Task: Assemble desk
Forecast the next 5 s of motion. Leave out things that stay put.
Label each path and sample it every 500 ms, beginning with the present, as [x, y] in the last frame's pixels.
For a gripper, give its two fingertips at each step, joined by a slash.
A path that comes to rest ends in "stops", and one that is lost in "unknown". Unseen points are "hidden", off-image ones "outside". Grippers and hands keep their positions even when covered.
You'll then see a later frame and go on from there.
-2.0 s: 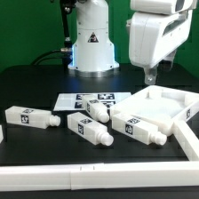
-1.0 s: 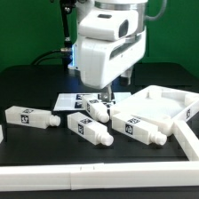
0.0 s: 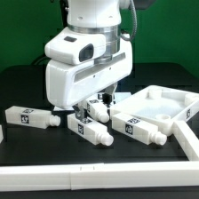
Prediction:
white desk leg: [89, 129] [89, 129] [88, 127] [84, 117] [76, 95] [65, 90] [55, 90] [47, 98] [48, 102] stops
gripper: [83, 117]/[105, 104] [79, 134]/[101, 120] [81, 141]/[102, 127] [82, 129]/[92, 123] [78, 105]/[88, 100] [61, 93]/[72, 90] [56, 95]/[67, 92] [44, 103]/[56, 100] [41, 108]/[60, 103] [58, 93]/[85, 85] [70, 106]/[95, 99]

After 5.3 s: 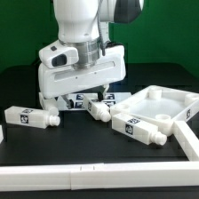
white desk leg: [96, 108] [96, 108] [95, 108] [91, 109] [90, 107] [89, 105] stops
gripper: [73, 107]/[98, 100] [72, 107]/[96, 99] [76, 105]/[101, 98] [80, 110]/[95, 105] [82, 104]/[94, 101] [83, 104]/[94, 103] [80, 100]/[105, 95] [88, 101]/[117, 96] [108, 103]/[139, 98] [124, 112]/[152, 105] [132, 130]/[160, 123]

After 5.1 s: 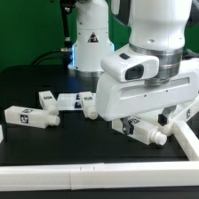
white desk leg: [138, 129] [138, 129] [136, 130] [126, 127] [101, 125] [68, 132] [40, 140] [35, 142] stops
white desk top: [157, 109] [157, 109] [157, 109] [161, 107] stops
gripper: [131, 132]/[160, 124] [131, 137]/[159, 129] [131, 137]/[154, 131] [124, 130]/[136, 126] [108, 130]/[120, 125] [67, 136]/[80, 130] [38, 146]/[51, 140] [32, 148]/[53, 137] [63, 111]/[91, 99] [77, 108]/[102, 97] [119, 105]/[139, 97]

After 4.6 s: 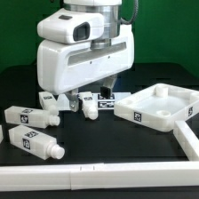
white desk top: [161, 107] [161, 107] [161, 107] [161, 107] [161, 107] [160, 98] [157, 88] [151, 90] [142, 102] [129, 113] [125, 124]
gripper: [79, 108]/[104, 97] [118, 105]/[138, 97] [133, 109]/[152, 101] [135, 125]/[153, 116] [140, 122]/[147, 119] [141, 113]/[143, 112] [127, 98]/[129, 98] [99, 104]/[101, 103] [93, 111]/[95, 111] [68, 126]/[71, 126] [66, 131]/[69, 130]

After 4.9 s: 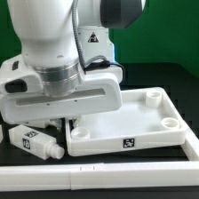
white desk leg: [35, 142] [35, 143] [34, 143] [33, 144] [31, 144] stops
white desk top: [124, 122] [127, 132] [130, 143] stops
gripper: [66, 130]/[69, 130] [65, 145]/[68, 144] [68, 151]/[71, 151] [68, 152]/[71, 152] [62, 152]/[77, 152] [59, 114]/[96, 113] [67, 112]/[102, 112] [79, 101]/[111, 99] [87, 93]/[116, 92] [85, 96]/[113, 93] [84, 101]/[110, 99]

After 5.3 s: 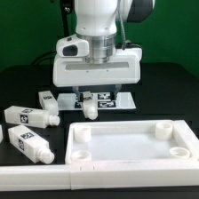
white desk leg: [89, 105] [92, 106] [89, 106] [89, 106] [90, 106] [90, 106] [90, 106] [90, 106] [106, 102] [125, 99] [130, 99]
gripper: [84, 101]/[110, 99] [95, 100]/[99, 100] [99, 94]/[99, 94] [88, 95]/[106, 93] [68, 101]/[94, 97] [66, 103]/[92, 100] [74, 100]/[101, 96] [77, 110]/[103, 106] [86, 109]/[97, 107] [119, 102]/[128, 99] [152, 101]/[155, 97]

